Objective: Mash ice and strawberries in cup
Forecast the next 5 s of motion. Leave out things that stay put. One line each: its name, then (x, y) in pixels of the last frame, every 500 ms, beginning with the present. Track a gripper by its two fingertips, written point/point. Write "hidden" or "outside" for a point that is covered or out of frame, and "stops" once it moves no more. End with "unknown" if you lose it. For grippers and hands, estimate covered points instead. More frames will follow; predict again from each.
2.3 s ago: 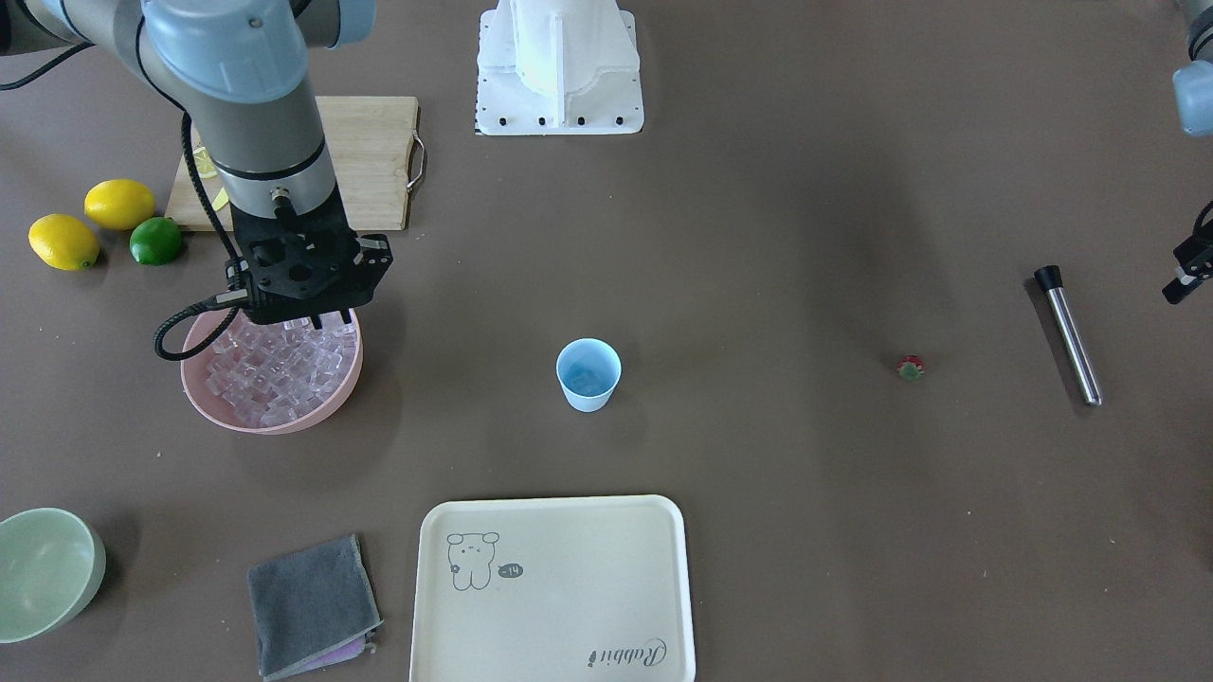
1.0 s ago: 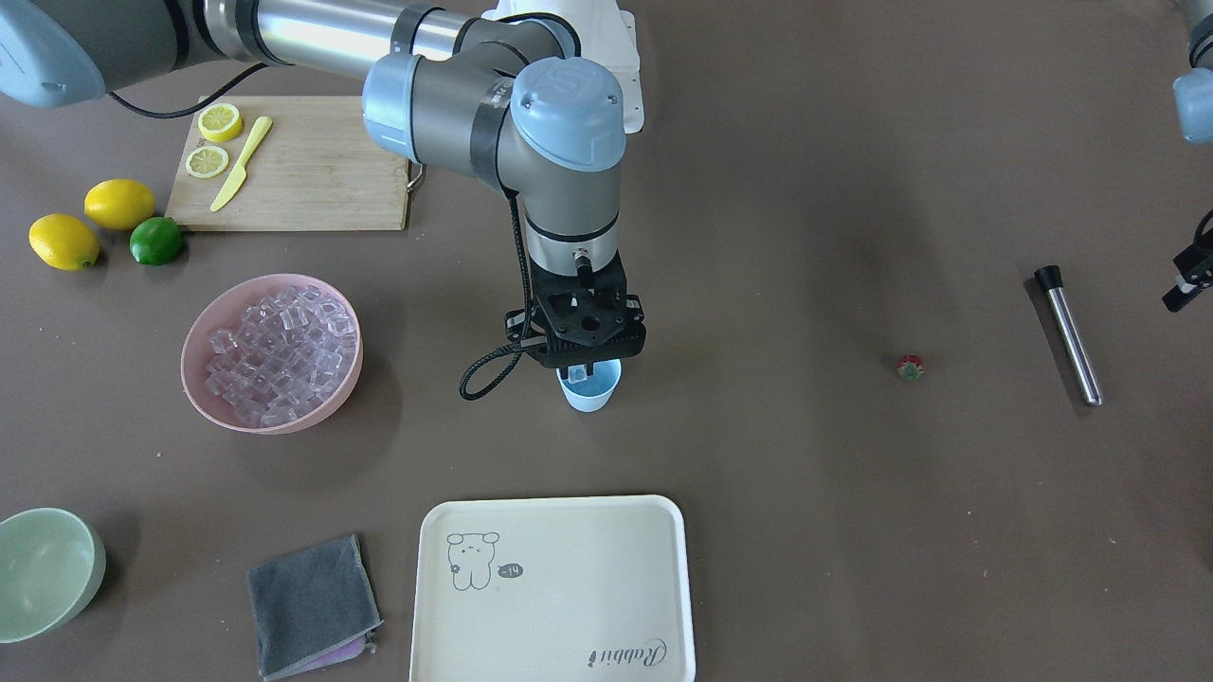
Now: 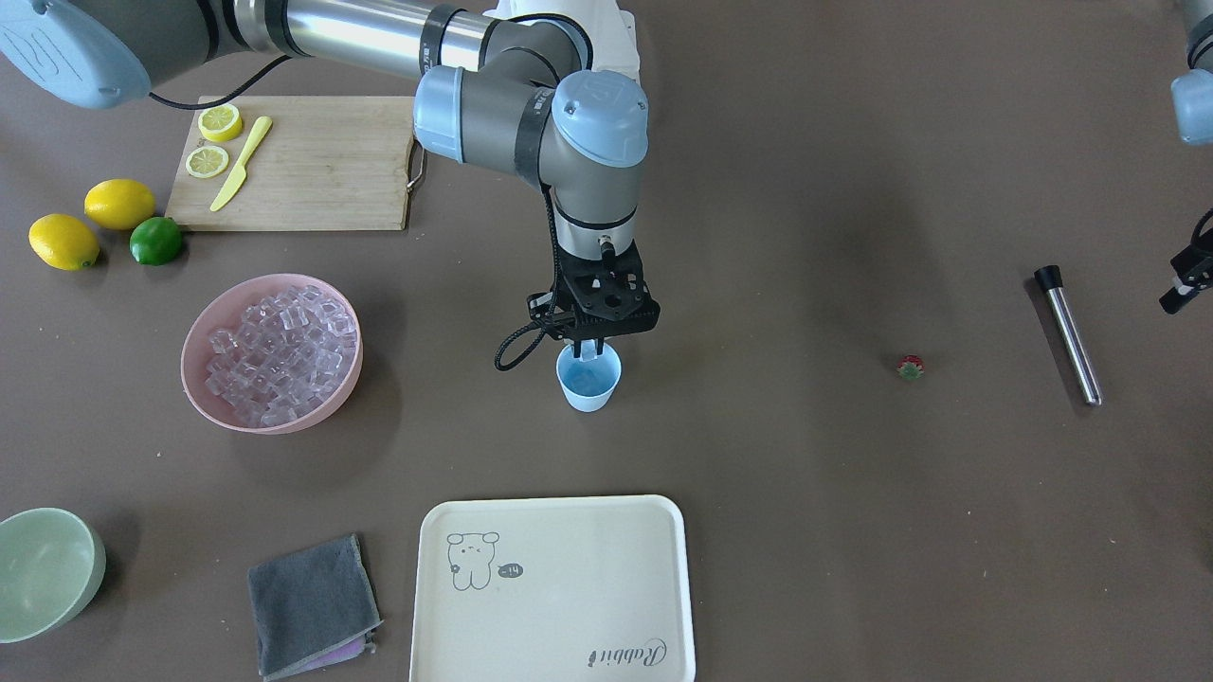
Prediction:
clear ice cube: (588, 350) (588, 362) (588, 373) stops
robot's left gripper: outside/(1168, 310) outside/(1168, 310) outside/(1168, 310) outside/(1167, 315) outside/(1133, 339) (1066, 363)/(992, 335) (912, 379)/(847, 353) (931, 383)/(868, 361) (944, 391)/(881, 371) (937, 393)/(885, 376) (934, 388)/(889, 373)
robot's right gripper: (597, 355)/(580, 358) (598, 355)/(580, 358) (595, 362)/(573, 365) (612, 361)/(562, 368) (531, 357)/(471, 364) (270, 342)/(201, 352) (84, 327)/(8, 339) (40, 321)/outside stops

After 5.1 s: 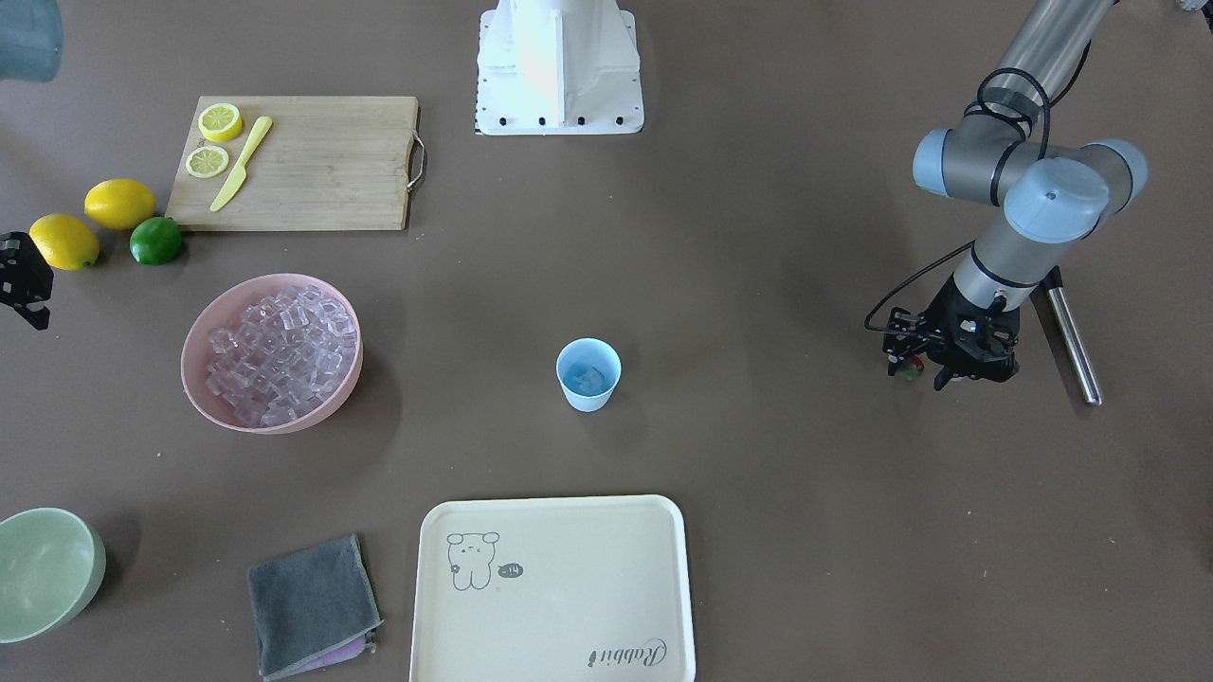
red strawberry: (912, 368) (912, 368) (912, 368) (912, 368) hidden hidden (591, 356) (591, 360) (591, 366) stops
robot's left gripper: (934, 386)/(891, 371) (927, 386)/(895, 376) (920, 385)/(901, 379) (929, 384)/(908, 378) (863, 367)/(839, 362) (694, 340)/(671, 334) (603, 355)/(580, 349) (598, 387)/(576, 382) (593, 382)/(571, 377) (609, 375)/(544, 358) (747, 409)/(671, 398)
robot's right gripper: (41, 321)/outside (45, 322)/outside (49, 321)/outside (52, 321)/outside (57, 320)/outside stops

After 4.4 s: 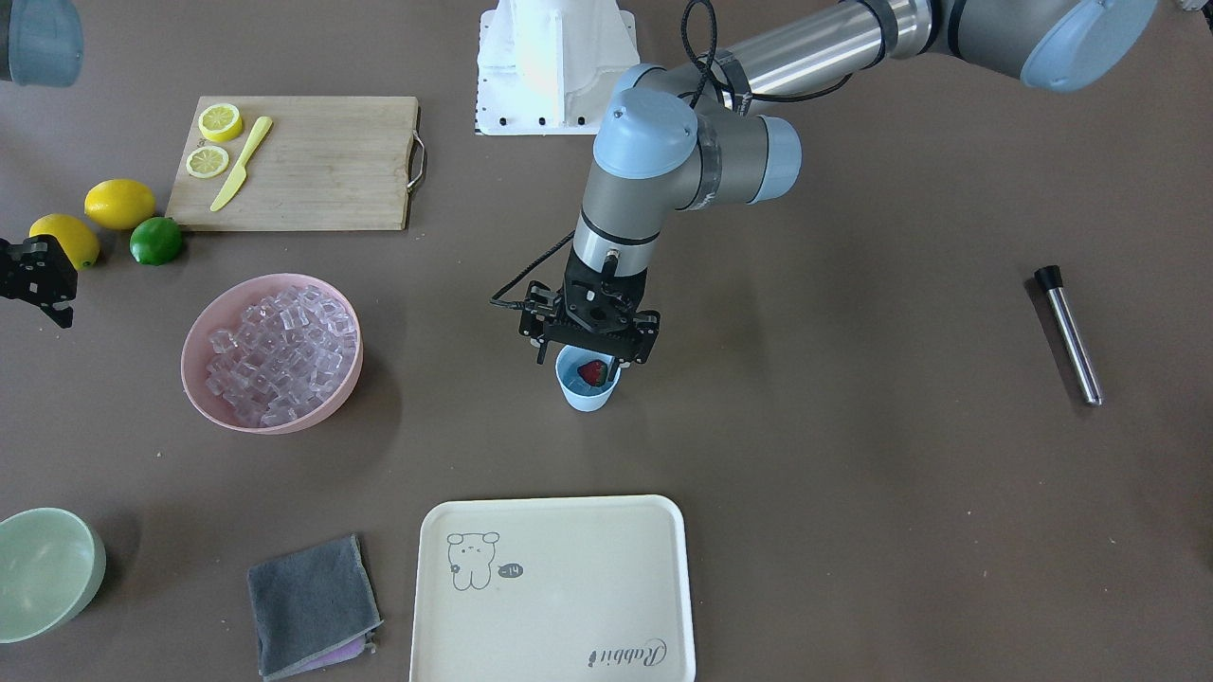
steel muddler with black tip: (1069, 335) (1069, 335) (1069, 335) (1069, 335) (1069, 335) (1069, 335) (1069, 335) (1069, 335) (1069, 335) (1066, 348) (1063, 360)
robot's left gripper: (605, 376)/(547, 361) (706, 397)/(631, 383) (982, 451)/(903, 450) (1173, 459)/(1096, 460) (1191, 429)/(1121, 431) (1178, 395)/(1113, 399) (1165, 381)/(1102, 382) (1130, 380)/(1068, 381) (1105, 382)/(1058, 382) (1084, 385)/(1065, 384) (1094, 399)/(1074, 398)
robot's right gripper: (65, 320)/outside (65, 319)/outside (69, 320)/outside (84, 347)/(1, 363) (87, 354)/outside (65, 349)/outside (1, 339)/outside outside stops

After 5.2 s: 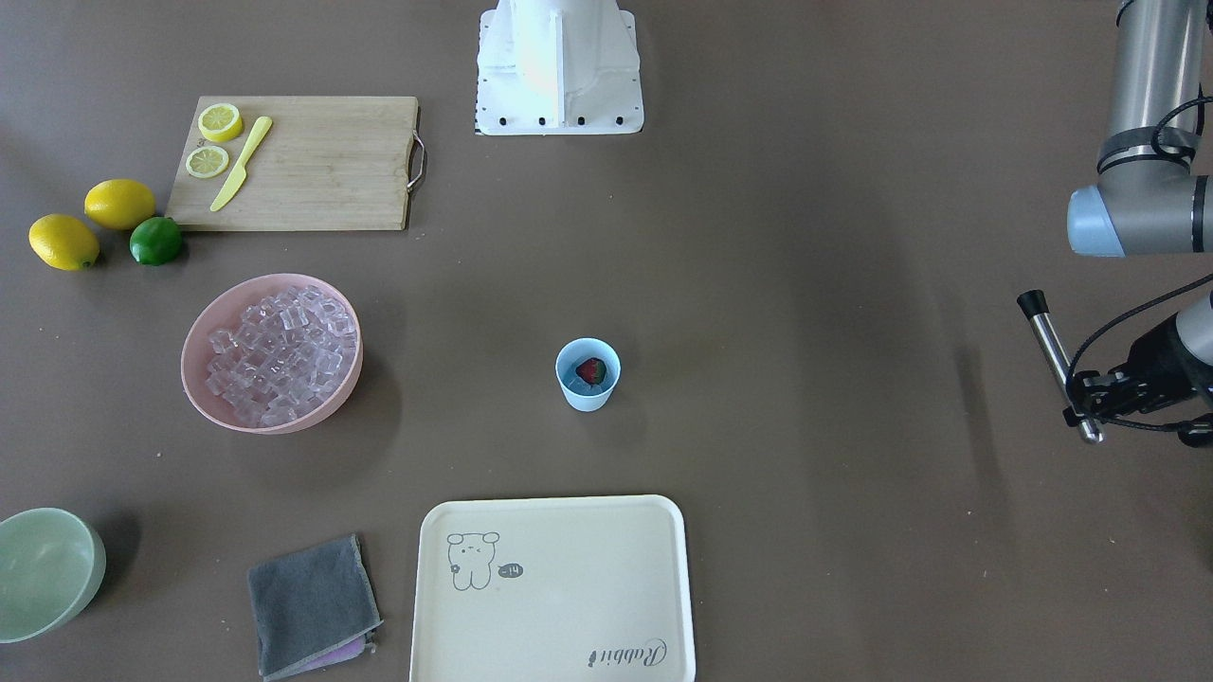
steel muddler with black tip: (1061, 366) (924, 376) (792, 348) (661, 315) (584, 301) (586, 315) (591, 343) (597, 370) (593, 378) stops
robot's left gripper: (1088, 420)/(1068, 420) (970, 436)/(947, 434) (787, 399)/(762, 395) (661, 338)/(633, 331) (591, 309)/(562, 300) (605, 332)/(575, 324) (612, 365)/(584, 358) (616, 392)/(589, 386) (609, 401)/(583, 395) (592, 382)/(565, 375) (592, 383)/(563, 375)

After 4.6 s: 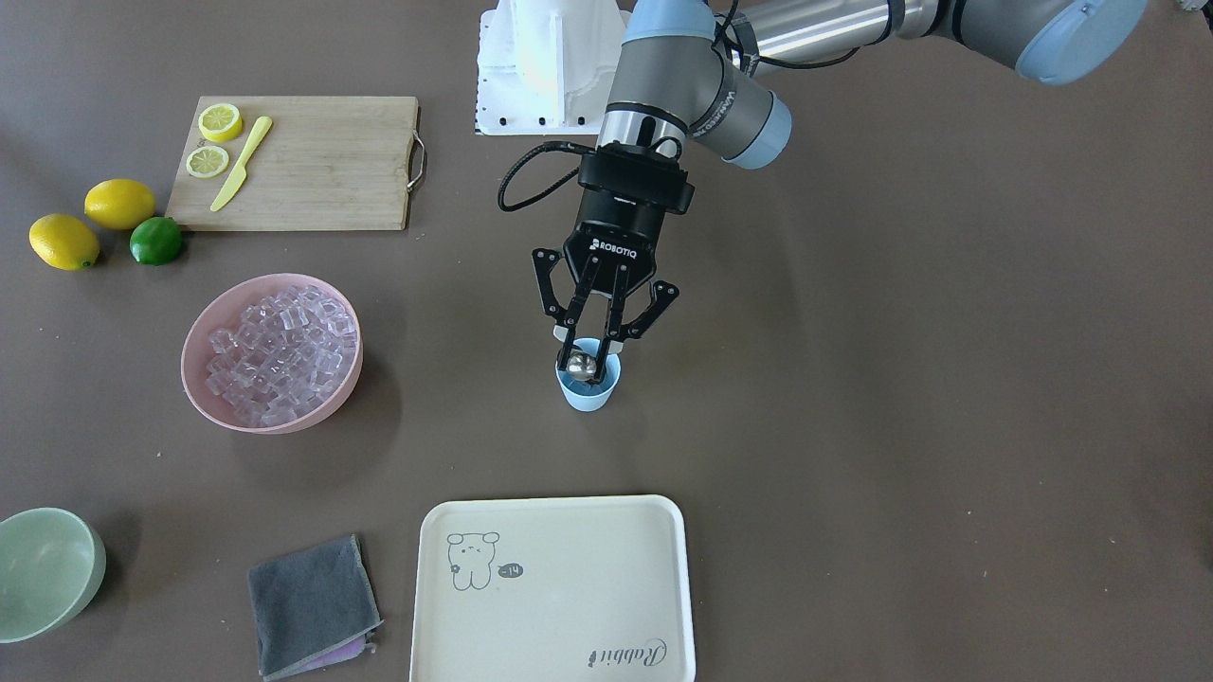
steel muddler with black tip: (582, 369) (586, 374) (590, 379) (598, 381) (612, 381) (753, 419) (887, 405) (1012, 372) (1099, 346) (1086, 338) (1072, 342)
robot's left gripper: (590, 379)/(563, 372) (593, 385)/(565, 378) (608, 401)/(581, 395) (601, 391)/(575, 385) (618, 392)/(589, 383) (781, 465)/(752, 457) (1002, 471)/(978, 469) (1111, 429)/(1091, 430) (1142, 388)/(1123, 389) (1116, 385)/(1097, 385) (1116, 384)/(1084, 383)

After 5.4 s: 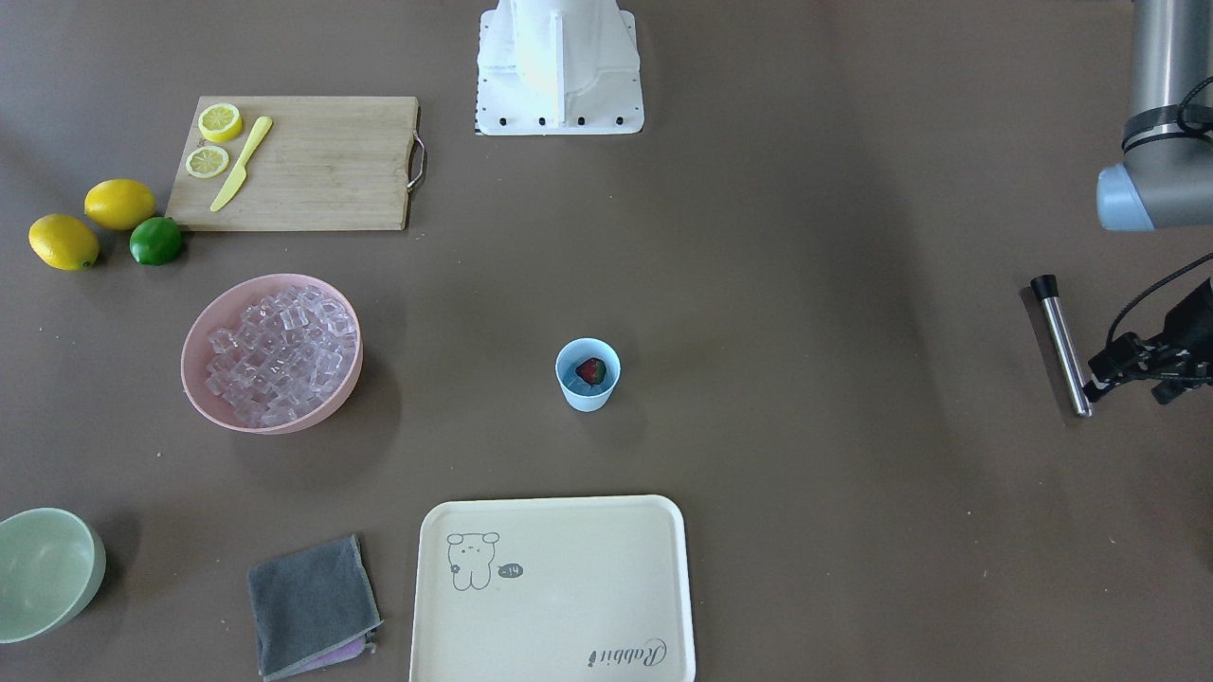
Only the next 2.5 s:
robot's left gripper: (1159, 403)/(1094, 400) outside/(1173, 421) outside outside outside outside

